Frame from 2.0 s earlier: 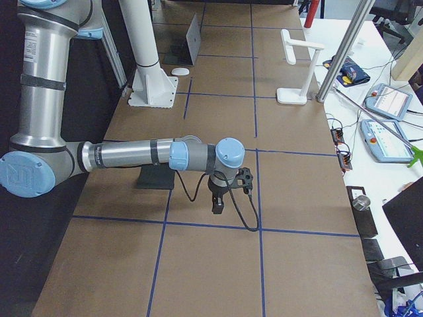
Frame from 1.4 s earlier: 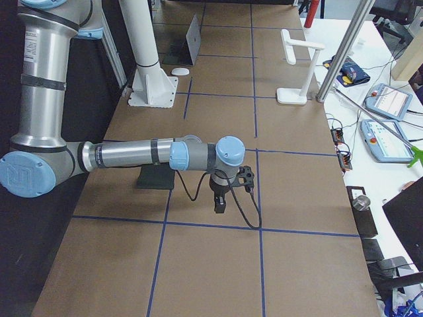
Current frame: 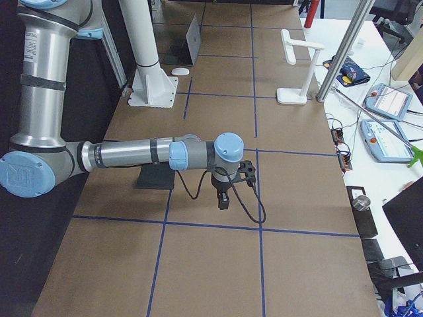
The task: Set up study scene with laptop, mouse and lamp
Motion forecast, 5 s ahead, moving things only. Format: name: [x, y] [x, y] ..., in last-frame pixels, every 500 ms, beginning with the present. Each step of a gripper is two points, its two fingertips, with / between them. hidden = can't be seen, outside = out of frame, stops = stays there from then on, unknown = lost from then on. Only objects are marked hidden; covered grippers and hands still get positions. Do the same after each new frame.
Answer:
grey open laptop: [186, 46] [186, 46] [186, 46] [186, 46] [186, 46] [186, 46] [186, 46] [189, 45] [202, 44] [216, 43] [227, 55]
robot's left gripper: outside/[214, 4] [201, 5]/[209, 9] [195, 10]/[205, 14] [190, 13]/[201, 17] [186, 19]/[197, 23] [186, 22]/[198, 25] [187, 24]/[198, 26] [186, 26]/[195, 28] [194, 25]/[194, 25] [217, 23]/[218, 23] [244, 33]/[245, 33]

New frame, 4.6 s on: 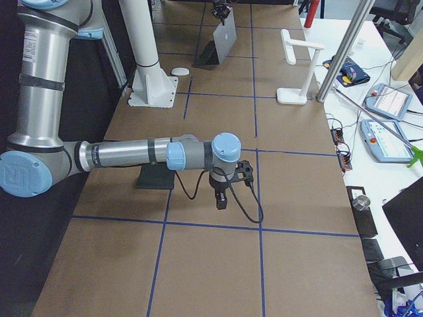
grey open laptop: [217, 43] [229, 57] [240, 71] [249, 82] [251, 86] stops
robot's left gripper: [222, 24]/[223, 24] [247, 35]/[248, 35] [255, 49]/[256, 49] [257, 60]/[258, 60] [260, 67]/[261, 66] [260, 67]/[261, 67] [254, 66]/[267, 64] [243, 54]/[257, 53] [236, 45]/[249, 45] stops
robot's right gripper: [216, 184]/[220, 205] [215, 186]/[219, 207] [216, 185]/[219, 207] [216, 185]/[219, 206] [216, 185]/[219, 206] [216, 185]/[219, 206] [216, 184]/[220, 205] [220, 166]/[221, 186] [200, 156]/[195, 173] [183, 164]/[177, 181] [176, 171]/[171, 187]

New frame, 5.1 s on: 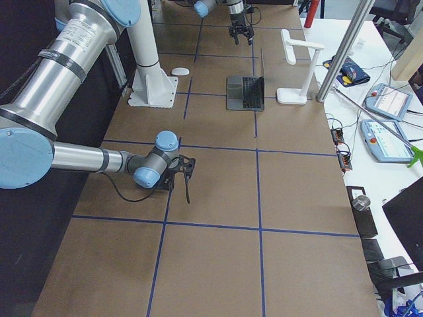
black mouse pad: [156, 176] [156, 173] [157, 170] [164, 163] [187, 145] [209, 138] [229, 137] [250, 136] [259, 135] stops
robot's left gripper: [238, 44]/[250, 45] [238, 44]/[250, 44] [238, 43]/[250, 43] [239, 41]/[251, 42] [240, 41]/[252, 41] [241, 39]/[254, 39] [242, 39]/[254, 39] [242, 39]/[254, 38] [241, 38]/[253, 38] [230, 40]/[241, 41] [202, 49]/[207, 55]
robot's right gripper: [176, 171]/[170, 188] [170, 176]/[166, 190] [167, 184]/[166, 187] [176, 167]/[176, 168] [199, 149]/[199, 149] [232, 130]/[232, 130] [254, 130]/[254, 130] [271, 132]/[271, 133] [275, 118]/[273, 129] [265, 119]/[263, 132] [250, 123]/[247, 138]

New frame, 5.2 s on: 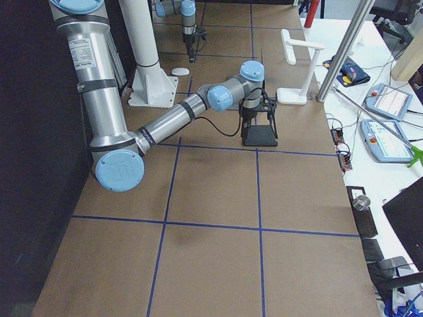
white computer mouse: [180, 71] [180, 71] [180, 71] [180, 71] [180, 71] [180, 71] [180, 71] [181, 71] [191, 72] [203, 73] hidden
robot's left gripper: [190, 54]/[192, 61] [180, 59]/[179, 68] [179, 64]/[178, 73] [180, 65]/[179, 73] [180, 65]/[179, 74] [181, 66]/[180, 75] [181, 68]/[180, 75] [181, 68]/[181, 74] [190, 65]/[190, 70] [203, 69]/[202, 74] [216, 87]/[215, 92]

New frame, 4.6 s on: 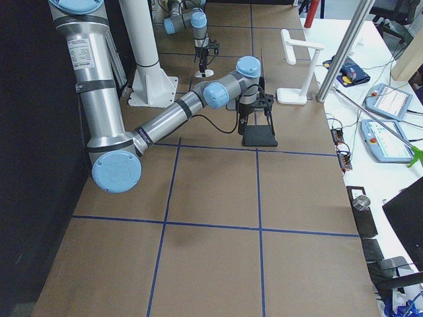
white computer mouse: [204, 73] hidden hidden hidden hidden hidden hidden hidden [254, 129] stops
robot's left gripper: [205, 71]/[204, 77] [218, 89]/[216, 95] [231, 108]/[231, 115] [245, 115]/[245, 122] [253, 115]/[254, 122] [255, 115]/[256, 122] [255, 115]/[256, 123] [255, 114]/[255, 123] [251, 112]/[250, 122] [243, 94]/[243, 104] [237, 66]/[235, 74]
robot's right gripper: [245, 118]/[242, 134] [245, 121]/[242, 137] [244, 131]/[241, 147] [243, 134]/[241, 151] [244, 134]/[241, 151] [244, 134]/[241, 150] [243, 135]/[241, 151] [244, 134]/[241, 150] [244, 132]/[242, 149] [241, 132]/[239, 149] [238, 132]/[236, 149]

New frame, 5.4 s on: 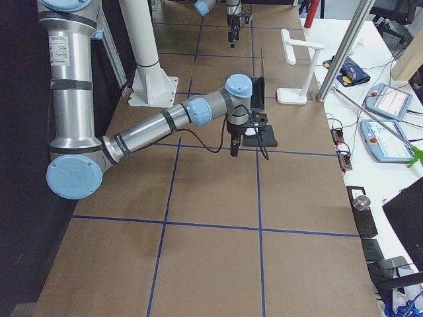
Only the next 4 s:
robot's left gripper: [237, 41]/[233, 48] [238, 11]/[232, 18] outside/[234, 1] outside outside outside outside stops
robot's right gripper: [238, 138]/[235, 156] [231, 161]/[230, 181] [219, 176]/[220, 197] [216, 183]/[216, 204] [212, 182]/[213, 202] [213, 182]/[214, 202] [216, 189]/[215, 211] [218, 196]/[216, 218] [219, 195]/[217, 217]

